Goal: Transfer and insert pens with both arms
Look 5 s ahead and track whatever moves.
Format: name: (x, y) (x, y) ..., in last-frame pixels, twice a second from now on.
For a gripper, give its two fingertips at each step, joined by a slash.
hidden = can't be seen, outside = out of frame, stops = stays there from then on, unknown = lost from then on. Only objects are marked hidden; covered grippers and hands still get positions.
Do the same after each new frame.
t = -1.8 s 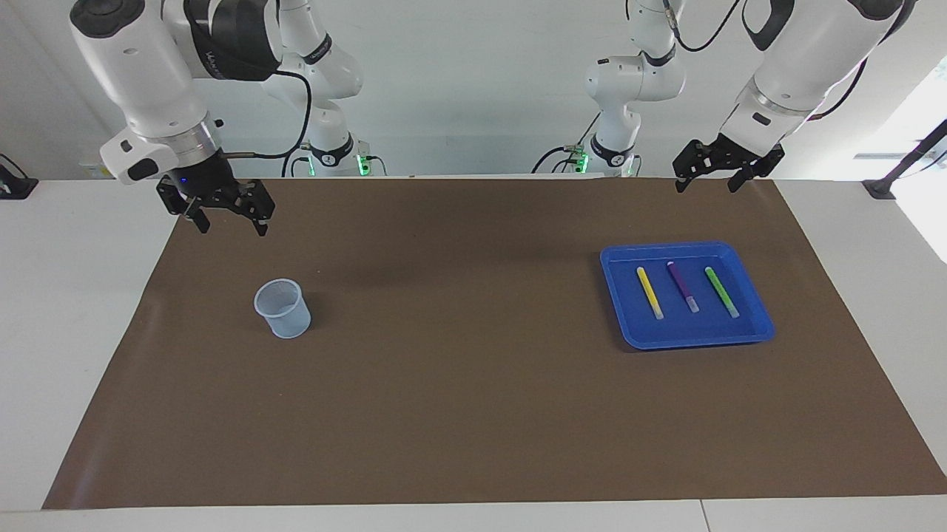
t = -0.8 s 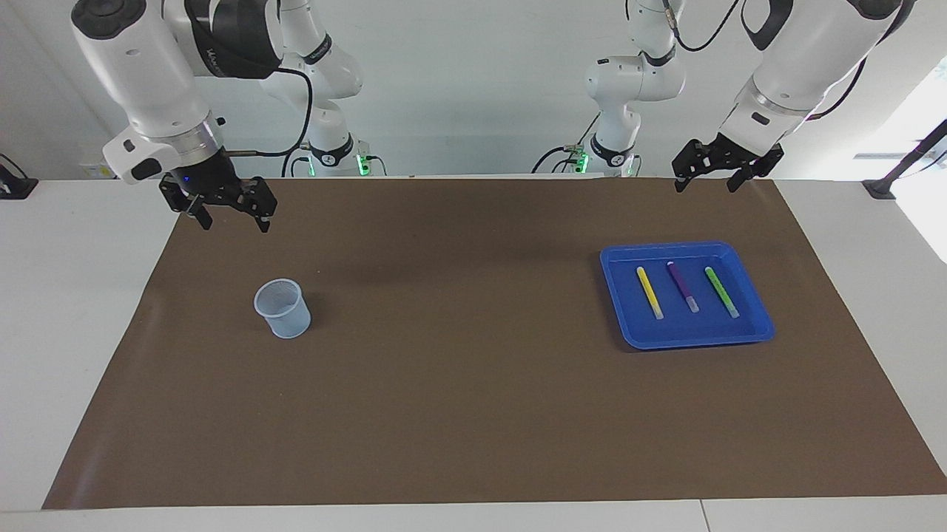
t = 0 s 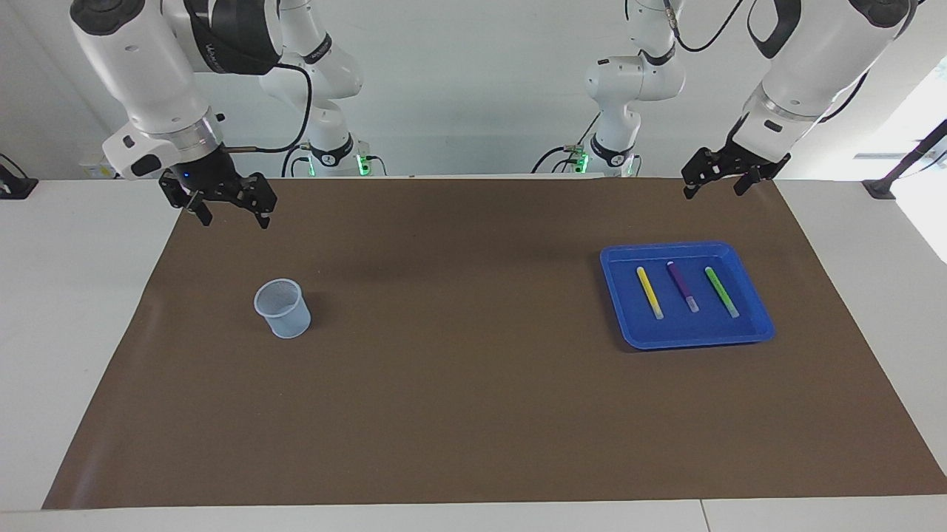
green pen: (721, 291) (721, 291) (721, 291) (721, 291) (721, 291) (721, 291) (721, 291) (721, 292) (721, 293) (729, 285) (724, 268)
robot's left gripper: (690, 194)/(737, 191) (718, 225)/(756, 220) (714, 261)/(748, 256) (708, 282)/(739, 277) (706, 292)/(734, 286) (705, 294)/(728, 289) (711, 295)/(726, 291) (714, 295)/(726, 292) (718, 296)/(724, 294) (723, 292)/(729, 291) (728, 274)/(734, 272)
robot's right gripper: (210, 221)/(264, 224) (210, 222)/(264, 224) (207, 222)/(260, 225) (206, 221)/(260, 225) (202, 220)/(256, 223) (199, 208)/(253, 211) (204, 204)/(258, 207) stops

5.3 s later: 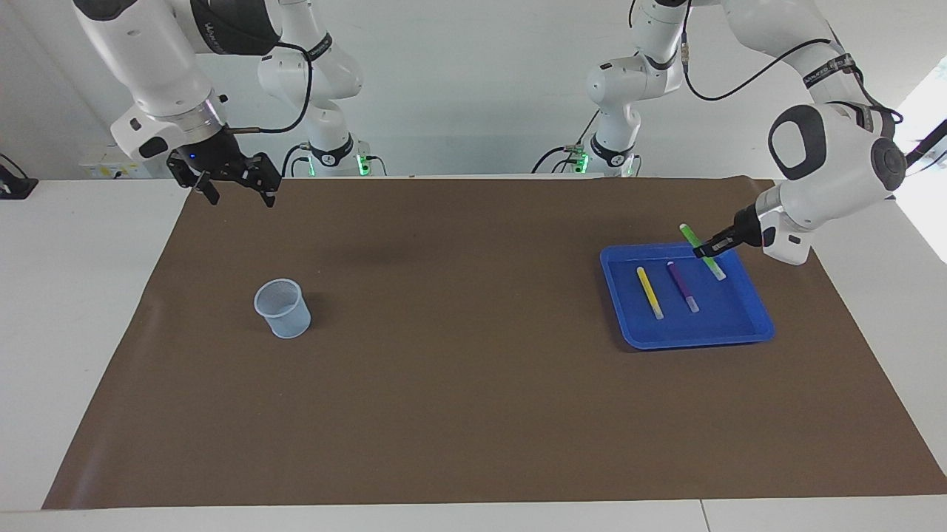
green pen: (703, 251) (621, 219) (531, 210) (477, 207) (476, 205) (471, 205) (471, 208) stops
robot's left gripper: (698, 254)/(703, 251) (617, 224)/(620, 219) (528, 213)/(530, 208) (476, 213)/(475, 207) (475, 212)/(474, 205) stops
robot's right gripper: (218, 200)/(270, 203) (281, 208)/(329, 202) (366, 193)/(411, 183) (404, 191)/(448, 179) (419, 199)/(462, 187) (422, 198)/(465, 186) (428, 193)/(472, 181) (433, 201)/(470, 191) (434, 203)/(469, 193) (452, 198)/(460, 196) (452, 198)/(461, 196)

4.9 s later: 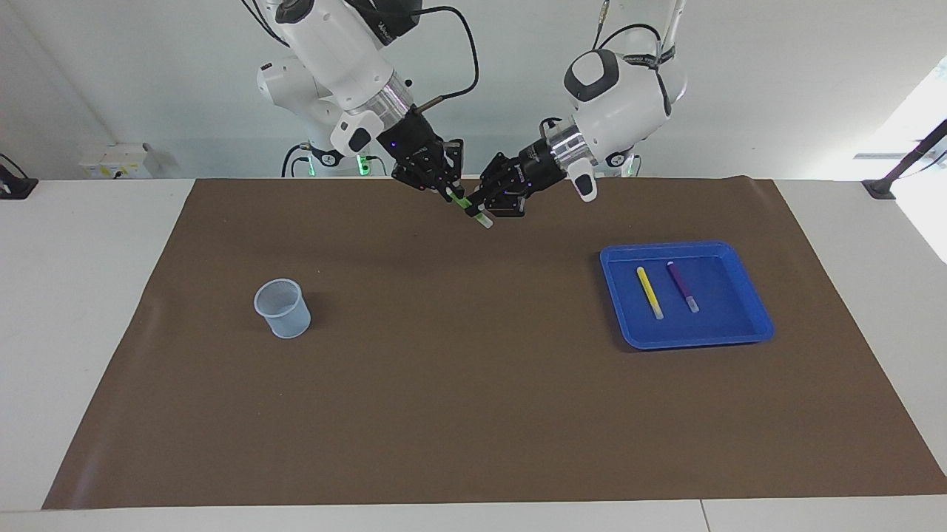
green pen: (469, 207) (448, 220) (343, 253) (285, 269) (277, 282) (278, 289) (283, 294) stops
robot's left gripper: (469, 214)/(467, 206) (482, 223)/(472, 188) (523, 240)/(511, 204) (593, 249)/(595, 218) (668, 248)/(685, 228) (682, 263)/(715, 252) (685, 293)/(721, 287) (673, 298)/(706, 293) (670, 296)/(701, 292) (673, 296)/(694, 293) (680, 295)/(687, 295)
robot's right gripper: (452, 198)/(461, 196) (438, 209)/(446, 206) (326, 247)/(335, 245) (272, 255)/(281, 253) (262, 269)/(272, 267) (267, 278)/(276, 276) (257, 281)/(288, 274) (238, 277)/(286, 268) (219, 241)/(271, 238) (213, 230)/(266, 230) (232, 223)/(284, 222)

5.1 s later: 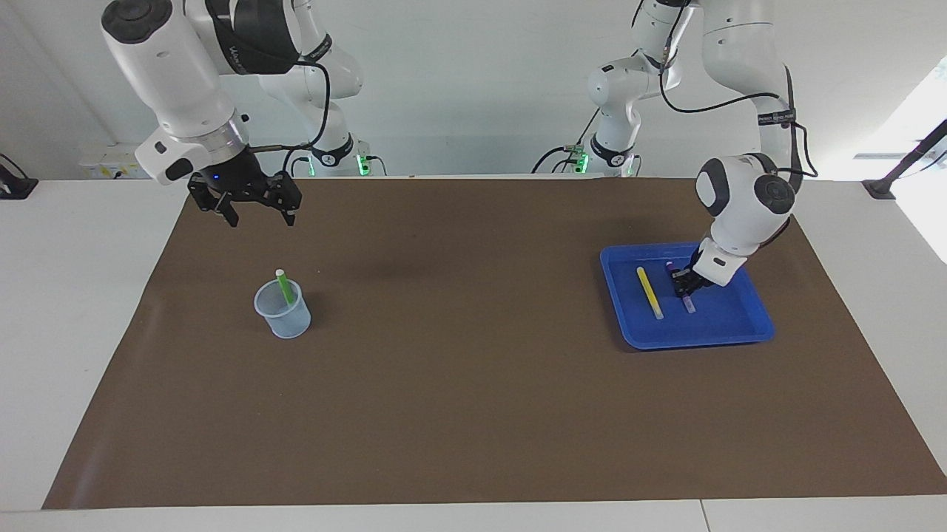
purple pen: (681, 287) (688, 284) (698, 273) (671, 260) (601, 236) (536, 214) (487, 213) (472, 218) stops
robot's left gripper: (680, 295)/(687, 295) (688, 293)/(694, 292) (698, 282)/(705, 280) (673, 270)/(678, 267) (604, 246)/(607, 241) (541, 225)/(543, 219) (486, 224)/(487, 218) (479, 230)/(477, 223) stops
robot's right gripper: (238, 222)/(290, 222) (242, 222)/(294, 221) (241, 222)/(294, 221) (241, 222)/(294, 221) (265, 223)/(317, 218) (340, 217)/(386, 208) (394, 205)/(439, 196) (415, 215)/(459, 206) (427, 215)/(471, 206) (436, 218)/(475, 210) (463, 218)/(472, 216)

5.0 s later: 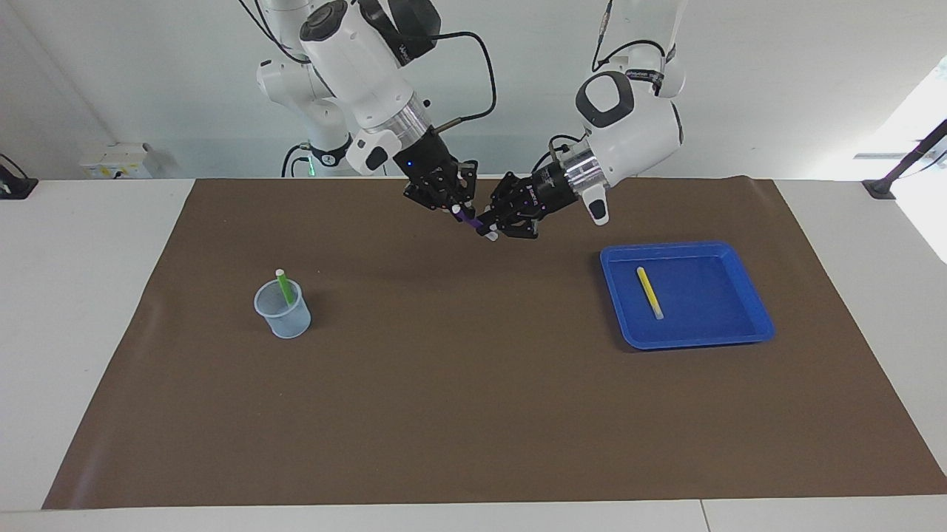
purple pen: (473, 222) (472, 223) (401, 259) (307, 282) (268, 293) (265, 298) (270, 304) (277, 306) (286, 301) stops
robot's left gripper: (479, 233)/(477, 226) (479, 236)/(474, 221) (492, 241)/(477, 204) (534, 262)/(516, 225) (560, 265)/(549, 231) (593, 270)/(595, 243) (618, 274)/(643, 258) (632, 281)/(672, 281) (641, 299)/(678, 301) (639, 302)/(670, 304) (646, 303)/(663, 305)
robot's right gripper: (463, 218)/(472, 216) (461, 219)/(470, 217) (392, 254)/(402, 252) (281, 278)/(291, 274) (250, 290)/(259, 286) (253, 295)/(262, 292) (259, 298)/(268, 295) (241, 301)/(280, 288) (222, 296)/(273, 282) (215, 255)/(267, 249) (219, 237)/(273, 234)

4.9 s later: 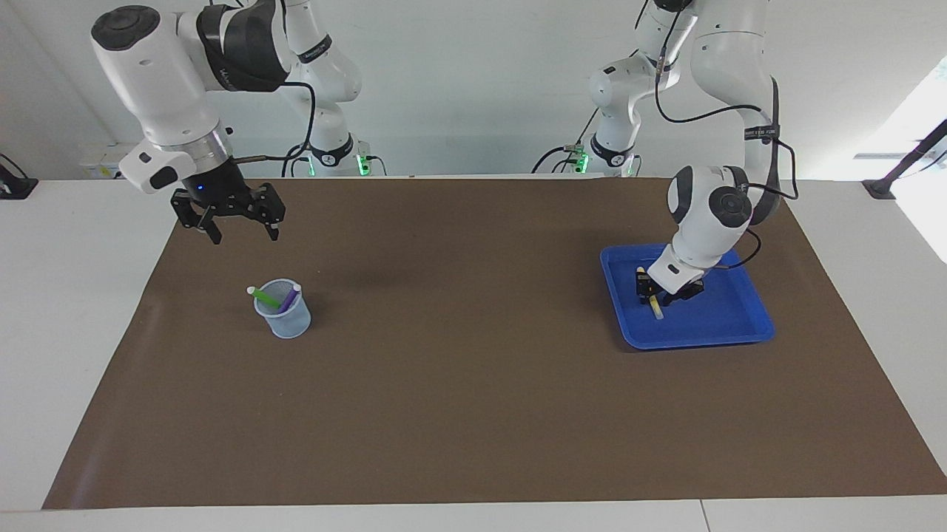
yellow pen: (650, 293) (655, 292) (665, 283) (660, 266) (609, 243) (552, 228) (498, 226) (490, 224) (482, 223) stops
robot's left gripper: (644, 303)/(665, 304) (652, 304)/(659, 304) (669, 298)/(676, 298) (668, 279)/(674, 278) (616, 256)/(620, 252) (554, 238)/(555, 232) (505, 239)/(505, 232) (496, 235)/(495, 228) (489, 235)/(488, 227) stops
robot's right gripper: (220, 241)/(273, 237) (217, 228)/(271, 226) (253, 218)/(307, 215) (262, 214)/(316, 212) (335, 197)/(384, 190) (401, 181)/(447, 172) (429, 185)/(474, 175) (440, 203)/(484, 194) (444, 211)/(486, 203) (464, 213)/(476, 211) (467, 213)/(475, 211)

